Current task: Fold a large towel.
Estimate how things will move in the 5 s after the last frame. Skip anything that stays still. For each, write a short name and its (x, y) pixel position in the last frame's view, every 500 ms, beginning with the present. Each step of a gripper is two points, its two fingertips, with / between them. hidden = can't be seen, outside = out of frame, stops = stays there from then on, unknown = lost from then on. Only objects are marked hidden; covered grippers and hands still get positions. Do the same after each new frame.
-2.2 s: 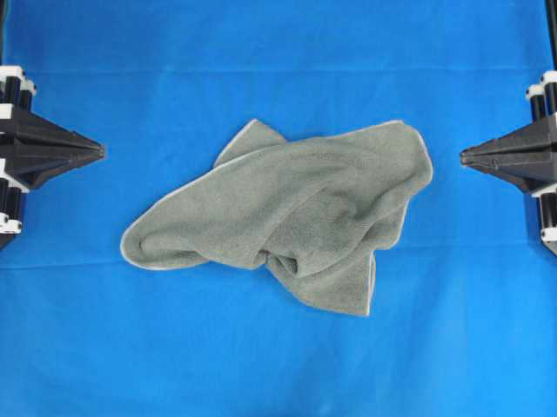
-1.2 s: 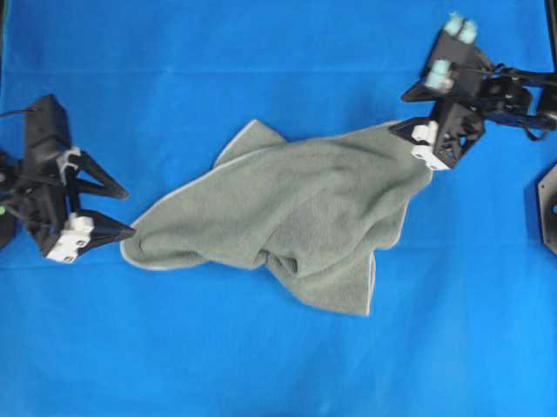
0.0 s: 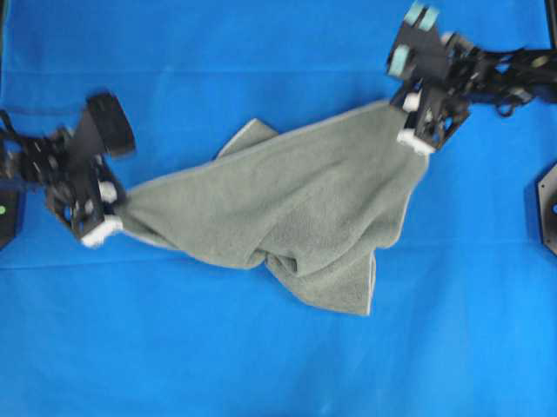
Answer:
grey-green towel: (296, 203) (317, 143) (334, 100) (316, 61) (292, 108) (279, 206) (303, 197) (299, 149) (298, 153) (298, 178) (298, 185)
robot's left gripper: (130, 197)/(132, 202) (149, 100)/(150, 108) outside outside (62, 93)/(62, 102) outside (53, 44)/(55, 51) outside (147, 35)/(150, 42) (146, 188)/(147, 194) (141, 238)/(141, 245)
robot's right gripper: (391, 107)/(397, 92) (431, 44)/(440, 25) outside outside (542, 40)/(547, 11) outside (553, 16)/outside outside outside (457, 178)/(463, 162) (461, 238)/(466, 223)

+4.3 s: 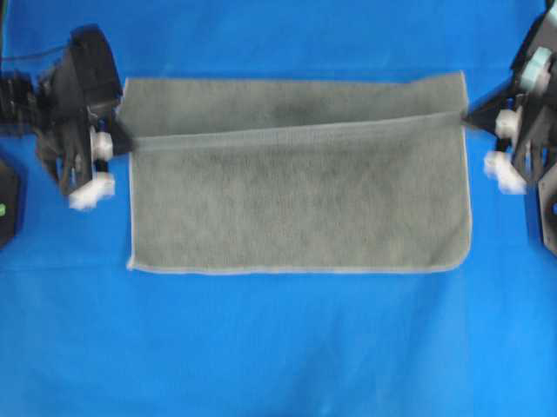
grey-green towel: (298, 175) (298, 182) (298, 189) (296, 196) (295, 199) (295, 198) (297, 193) (310, 168) (328, 133) (297, 115) (315, 127)
robot's left gripper: (140, 146)/(142, 152) (145, 215)/(146, 221) (142, 240)/(144, 255) (157, 210)/(156, 260) (156, 107)/(166, 151) (158, 93)/(169, 132) (161, 112)/(162, 118) (158, 74)/(160, 81) (140, 121)/(142, 127) (177, 243)/(177, 251) (305, 318)/(304, 328)
robot's right gripper: (461, 125)/(470, 108) (459, 218)/(465, 203) (455, 244)/(460, 229) (441, 234)/(451, 184) (439, 131)/(471, 92) (435, 127)/(465, 89) (446, 115)/(456, 102) (468, 67)/(480, 53) (486, 30)/(500, 16) outside outside

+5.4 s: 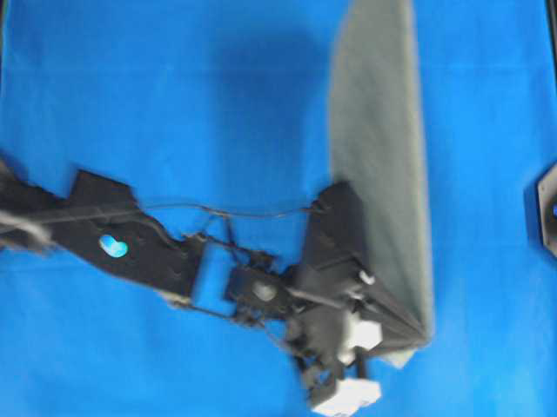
grey-green towel: (381, 167) (447, 188) (331, 193) (319, 192) (304, 195) (304, 195) (304, 195) (304, 195) (304, 194) (304, 182) (302, 174)
robot's left gripper: (421, 358)/(422, 368) (423, 364)/(424, 373) (245, 351)/(246, 358) (238, 344)/(242, 365) (216, 288)/(217, 339) (187, 66)/(199, 117) outside/(223, 34) (229, 22)/(252, 53) (243, 41)/(247, 46) (235, 1)/(239, 7) (216, 48)/(219, 54)
robot's right gripper: outside outside outside outside (286, 22)/outside (400, 74)/(425, 18) (388, 50)/(418, 10) (358, 60)/(384, 24) (363, 49)/(372, 36) (365, 21)/(375, 7) (375, 54)/(384, 36)

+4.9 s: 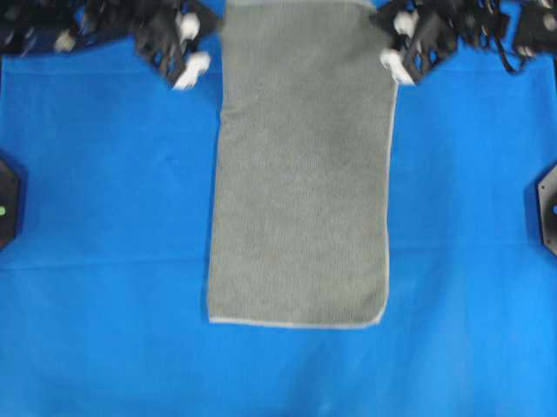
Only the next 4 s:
grey-green towel: (303, 165) (301, 212) (299, 238) stops
robot's left gripper: (220, 19)/(223, 25) (197, 191)/(197, 199) (192, 262)/(190, 269) (200, 280)/(198, 290) (194, 295)/(178, 340) (165, 242)/(144, 296) (94, 179)/(80, 234) (81, 184)/(68, 232) (81, 184)/(69, 231)
robot's right gripper: (372, 26)/(383, 10) (384, 192)/(387, 172) (368, 260)/(370, 242) (357, 289)/(362, 240) (362, 344)/(357, 290) (390, 295)/(382, 233) (470, 214)/(467, 149) (482, 202)/(480, 147) (478, 200)/(477, 146)

